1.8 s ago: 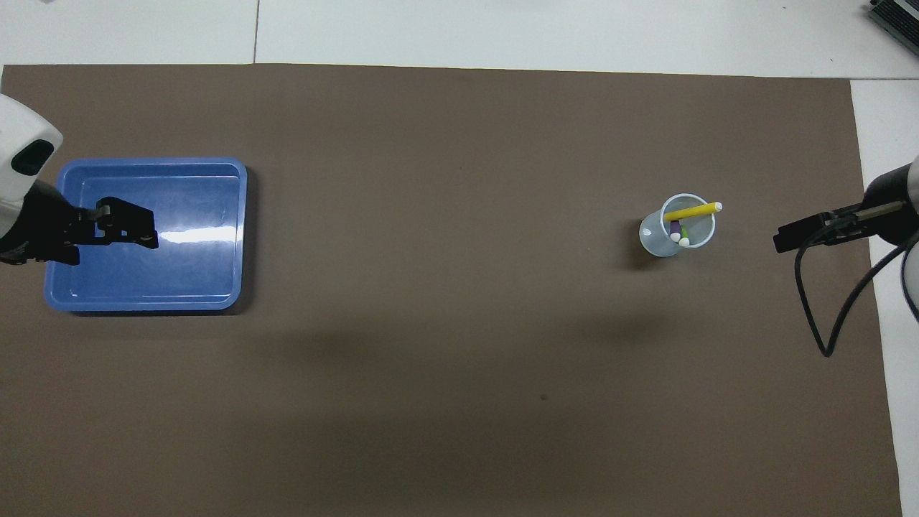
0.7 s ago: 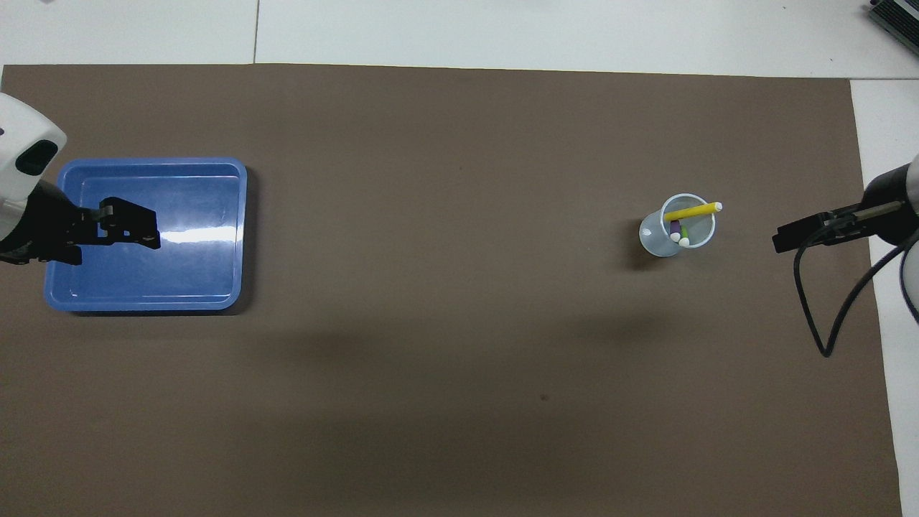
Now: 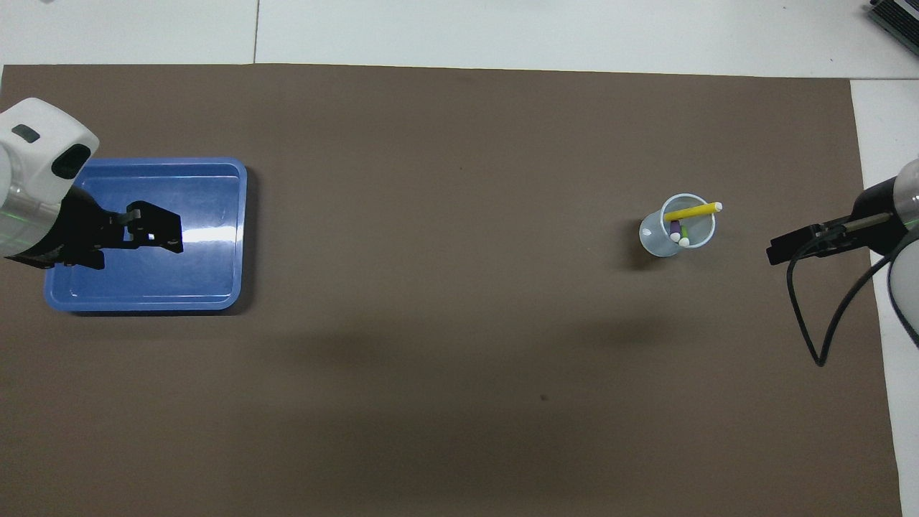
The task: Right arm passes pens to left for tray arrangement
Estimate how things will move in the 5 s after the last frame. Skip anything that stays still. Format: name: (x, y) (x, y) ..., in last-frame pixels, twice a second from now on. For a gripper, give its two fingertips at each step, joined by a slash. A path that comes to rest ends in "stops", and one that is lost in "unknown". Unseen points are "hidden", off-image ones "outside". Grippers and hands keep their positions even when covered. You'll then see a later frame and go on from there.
robot's left gripper: (174, 243)/(99, 259) (196, 239)/(125, 270) (213, 234)/(153, 282) (234, 227)/(186, 285) (247, 213)/(225, 279) (272, 214)/(267, 279) (283, 211)/(282, 276) (311, 218)/(317, 281) stops
robot's right gripper: (840, 243)/(773, 256) (841, 245)/(775, 259) (861, 238)/(799, 264) (834, 222)/(777, 247) (781, 188)/(735, 210) (745, 194)/(712, 210) (737, 194)/(709, 207) (726, 196)/(703, 207) (722, 197)/(701, 207) (714, 201)/(698, 209) (711, 204)/(700, 209)

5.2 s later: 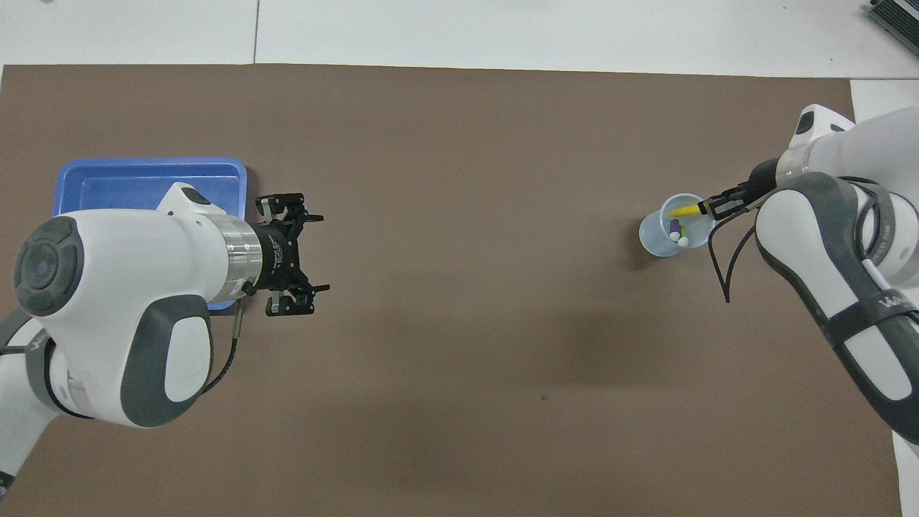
yellow pen: (691, 210) (703, 212) (714, 214) (693, 218) (600, 226) (513, 236) stops
robot's left gripper: (316, 219)/(322, 282) (316, 219)/(323, 282) (325, 220)/(334, 283) (344, 227)/(358, 290) (392, 230)/(413, 293) (431, 214)/(460, 276) (476, 211)/(505, 272) (492, 197)/(521, 257) (496, 203)/(519, 254) (490, 206)/(508, 252) (499, 223)/(507, 247)
robot's right gripper: (712, 203)/(702, 208) (714, 206)/(705, 210) (760, 210)/(750, 215) (689, 213)/(678, 216) (600, 220)/(589, 220) (529, 235)/(518, 232) stops

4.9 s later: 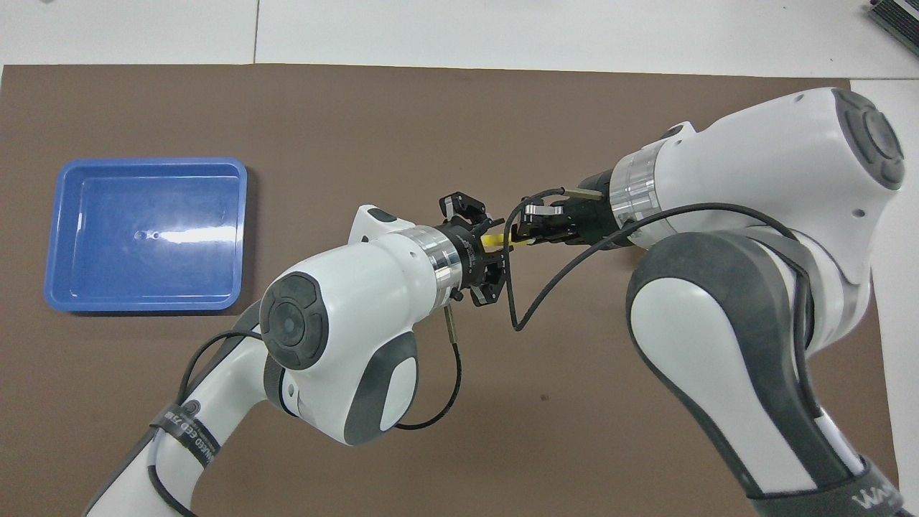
yellow pen: (507, 238) (507, 241) (495, 237) (449, 232) (366, 236) (280, 252) (232, 261) (150, 258) (165, 246) (179, 233) (195, 222)
robot's left gripper: (498, 220)/(507, 245) (502, 232)/(505, 244) (496, 231)/(499, 243) (444, 216)/(445, 228) (367, 223)/(364, 235) (266, 242)/(258, 250) (218, 256)/(208, 261) (156, 252)/(145, 254) (179, 237)/(169, 238) (190, 226)/(180, 227) (207, 216)/(197, 217)
robot's right gripper: (528, 236)/(516, 234) (527, 235)/(516, 232) (526, 235)/(514, 233) (598, 220)/(563, 216) (692, 204)/(653, 211) (709, 207)/(672, 224) (685, 209)/(651, 231) (681, 218)/(651, 237) (679, 226)/(655, 241) (677, 227)/(658, 240) (676, 228)/(664, 237)

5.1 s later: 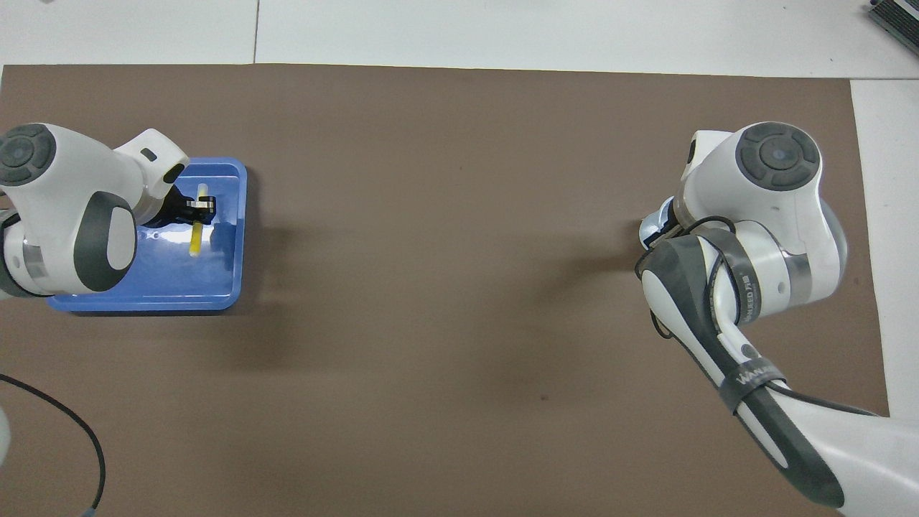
yellow pen: (198, 220) (209, 226) (211, 233) (213, 233) (211, 233) (211, 233) (211, 233) hidden hidden (211, 233) (211, 233)
purple pen: hidden hidden hidden (705, 222) (691, 218) (623, 206) (559, 196) (531, 204) stops
robot's left gripper: (211, 217)/(202, 218) (215, 224)/(206, 224) (223, 228)/(201, 230) (213, 219)/(190, 221) (220, 201)/(198, 209) (272, 188)/(248, 214) (314, 175)/(300, 220) (377, 167)/(377, 228) (444, 181)/(460, 245) (501, 196)/(520, 261) (506, 204)/(522, 254)
robot's right gripper: (677, 228)/(667, 236) (683, 225)/(673, 232) (721, 218)/(711, 225) (743, 213)/(732, 220) (708, 215)/(697, 218) (642, 202)/(631, 200) (558, 198)/(547, 193) (539, 206)/(528, 200) stops

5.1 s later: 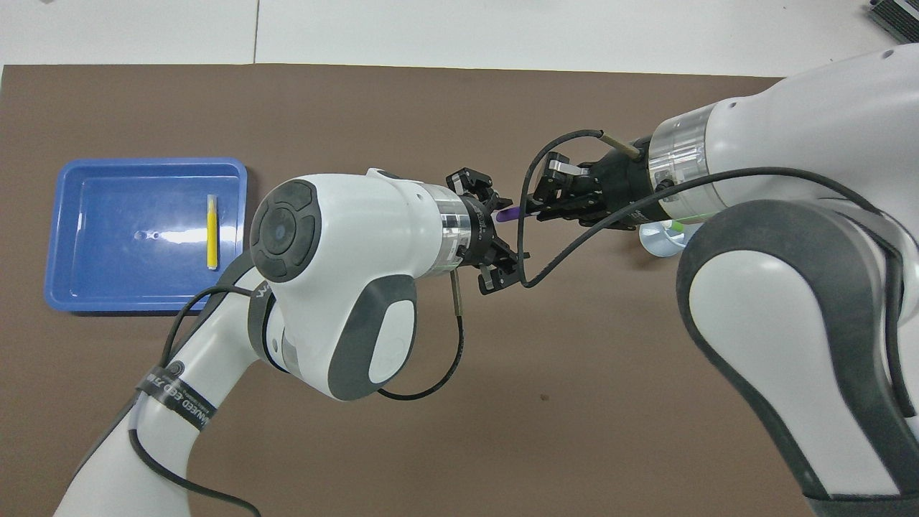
purple pen: (528, 210) (528, 211) (527, 213) (521, 216) (513, 218) (489, 226) (442, 237) (338, 238) (240, 240) (167, 242) (155, 237)
robot's left gripper: (506, 203)/(522, 252) (508, 207)/(521, 244) (511, 216)/(515, 228) (508, 215)/(512, 227) (500, 214)/(503, 226) (494, 219)/(495, 231) (443, 232)/(438, 243) (349, 231)/(340, 240) (250, 227)/(240, 232) (181, 234)/(171, 236) (167, 228)/(157, 228)
robot's right gripper: (539, 211)/(528, 206) (539, 211)/(528, 206) (539, 212)/(528, 206) (538, 212)/(527, 206) (547, 213)/(525, 201) (613, 203)/(564, 192) (707, 197)/(657, 209) (700, 199)/(654, 216) (690, 205)/(648, 223) (680, 213)/(643, 229) (675, 219)/(655, 228)

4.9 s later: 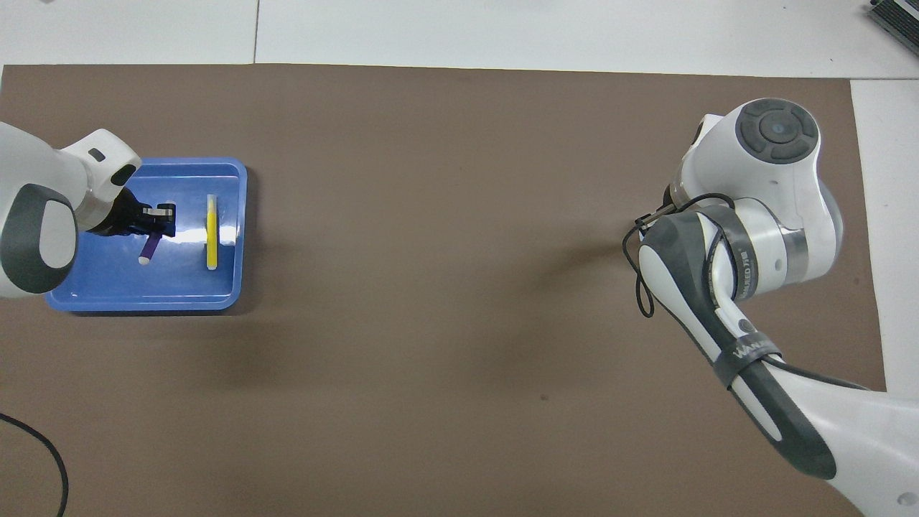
purple pen: (154, 238) (160, 231) (162, 231) (172, 238) (177, 240) (177, 240) (177, 240) (177, 240) hidden hidden hidden
green pen: hidden hidden hidden (704, 226) (720, 238) (657, 237) (581, 224) (517, 222) (495, 224) stops
robot's left gripper: (168, 229)/(158, 230) (172, 223)/(163, 224) (172, 223)/(163, 224) (186, 232)/(156, 234) (172, 218)/(139, 220) (190, 211)/(160, 222) (235, 203)/(209, 231) (308, 202)/(289, 246) (356, 195)/(359, 257) (425, 215)/(444, 274) (440, 195)/(471, 253)
robot's right gripper: (675, 218)/(653, 228) (673, 221)/(659, 227) (679, 220)/(668, 225) (714, 214)/(702, 218) (745, 223)/(733, 226) (689, 220)/(678, 218) (602, 206)/(592, 198) (530, 213)/(520, 203) stops

